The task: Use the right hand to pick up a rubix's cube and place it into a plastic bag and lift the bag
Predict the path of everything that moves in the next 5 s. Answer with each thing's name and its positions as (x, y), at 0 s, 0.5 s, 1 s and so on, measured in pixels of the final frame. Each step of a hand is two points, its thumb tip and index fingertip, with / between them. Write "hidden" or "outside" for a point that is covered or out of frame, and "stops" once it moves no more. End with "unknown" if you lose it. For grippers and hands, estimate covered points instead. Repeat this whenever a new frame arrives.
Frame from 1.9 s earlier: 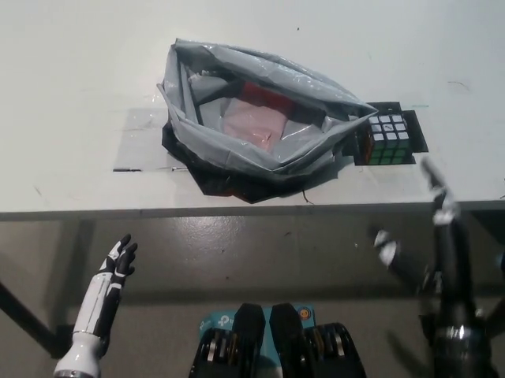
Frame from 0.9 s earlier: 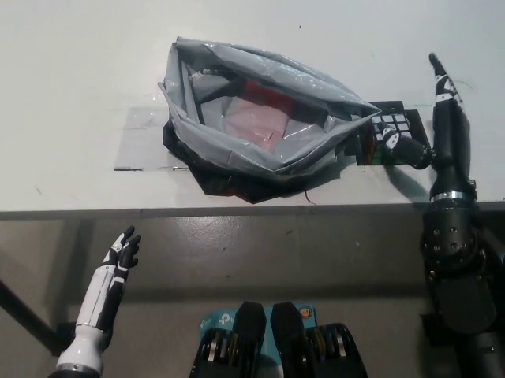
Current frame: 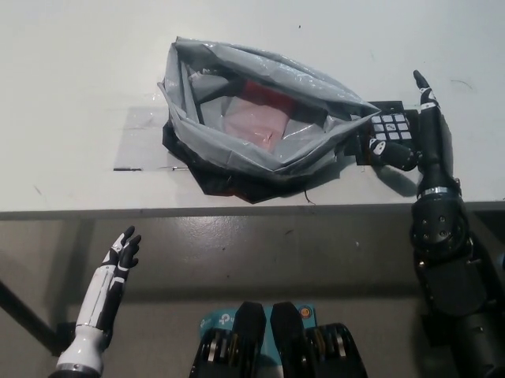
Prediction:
Rubik's cube: (388, 139) (388, 139) (388, 139) (387, 138) (386, 136) (385, 129) (367, 130) (365, 127) (358, 130) stops
grey and black plastic bag: (256, 120) (256, 120) (256, 120) (256, 120) (256, 120) (256, 120) (251, 116) (249, 115) (246, 115) stops
left robot hand: (123, 235)/(133, 227) (123, 235)/(133, 227) (124, 235)/(133, 227) (124, 235)/(133, 227) (124, 235)/(133, 227) (124, 233)/(134, 225) (124, 228)/(134, 220) (125, 221)/(135, 213) stops
right robot hand: (371, 141)/(415, 71) (359, 140)/(406, 74) (356, 141)/(402, 79) (356, 142)/(403, 83) (356, 140)/(402, 84) (362, 131)/(400, 86) (369, 114)/(395, 96) (387, 112)/(392, 98) (389, 104)/(393, 84) (378, 65)/(416, 24) (344, 125)/(366, 57)

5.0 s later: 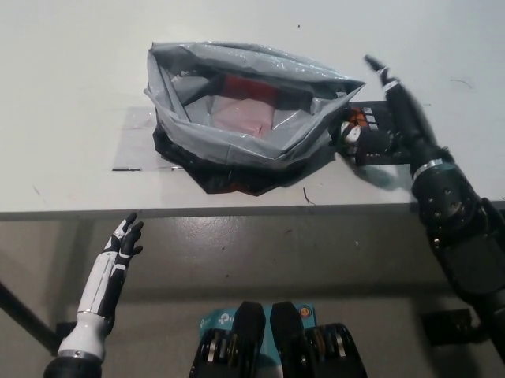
Rubik's cube: (357, 131) (356, 130) (358, 129) (361, 128) (363, 118) (368, 114) (377, 113) (401, 95) (422, 56) hidden (272, 1)
grey and black plastic bag: (243, 115) (236, 117) (234, 117) stops
left robot hand: (125, 221)/(135, 213) (125, 217)/(135, 209) (125, 216)/(136, 208) (125, 215)/(136, 207) (126, 212)/(136, 204) (127, 209)/(137, 201) stops
right robot hand: (344, 125)/(366, 57) (342, 144)/(352, 84) (344, 148)/(350, 94) (350, 142)/(355, 96) (348, 125)/(361, 87) (351, 118)/(371, 86) (365, 115)/(393, 85) (397, 90)/(427, 76) (430, 44)/(458, 41) (449, 1)/(476, 0) (316, 0)/(332, 0)

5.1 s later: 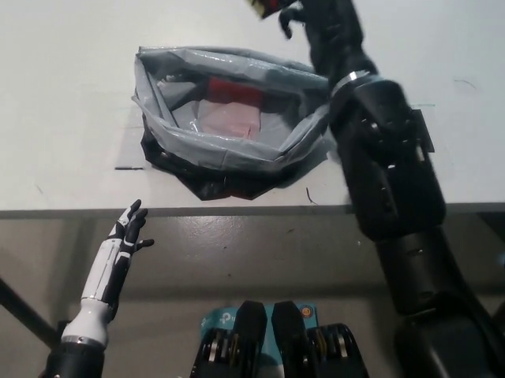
Rubik's cube: (272, 1) (229, 43) (226, 79) (202, 101) (203, 102) (203, 102) (203, 102) (203, 102) (204, 107) (213, 107) (297, 106)
grey and black plastic bag: (232, 120) (232, 120) (232, 119) (231, 115) (231, 116) (231, 116) (231, 116) (231, 116) (240, 116) (241, 106) (304, 79)
left robot hand: (129, 209)/(140, 200) (130, 206)/(141, 198) (132, 201)/(144, 192) (133, 198)/(145, 188) (133, 198)/(146, 188) (133, 198)/(147, 187) (133, 198)/(147, 187) stops
right robot hand: (282, 0)/(296, 0) (235, 24)/(238, 6) (231, 72)/(247, 34) (221, 90)/(247, 42) (250, 15)/(294, 7) (286, 7)/(329, 0) (292, 59)/(316, 8) (290, 101)/(304, 51) (324, 113)/(329, 76) (339, 52)/(342, 27) (363, 0)/(371, 0)

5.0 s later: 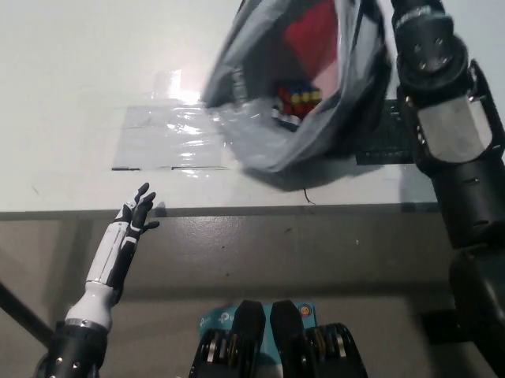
Rubik's cube: (297, 106) (310, 42) (266, 17) (274, 41) (243, 85) (238, 112) (245, 103) (244, 93) stops
grey and black plastic bag: (304, 79) (308, 24) (273, 9) (275, 23) (241, 50) (237, 67) (267, 70) (282, 68) stops
left robot hand: (133, 199)/(148, 183) (129, 202)/(148, 183) (128, 203)/(149, 182) (130, 202)/(152, 181) (131, 200)/(154, 178) (135, 197)/(158, 175) (142, 195)/(166, 172) (144, 194)/(169, 171) (144, 197)/(169, 175) (145, 198)/(169, 176) (146, 193)/(170, 171)
right robot hand: (363, 0)/(371, 0) outside outside outside outside outside (326, 8)/(347, 0) outside outside outside (369, 169)/(418, 69)

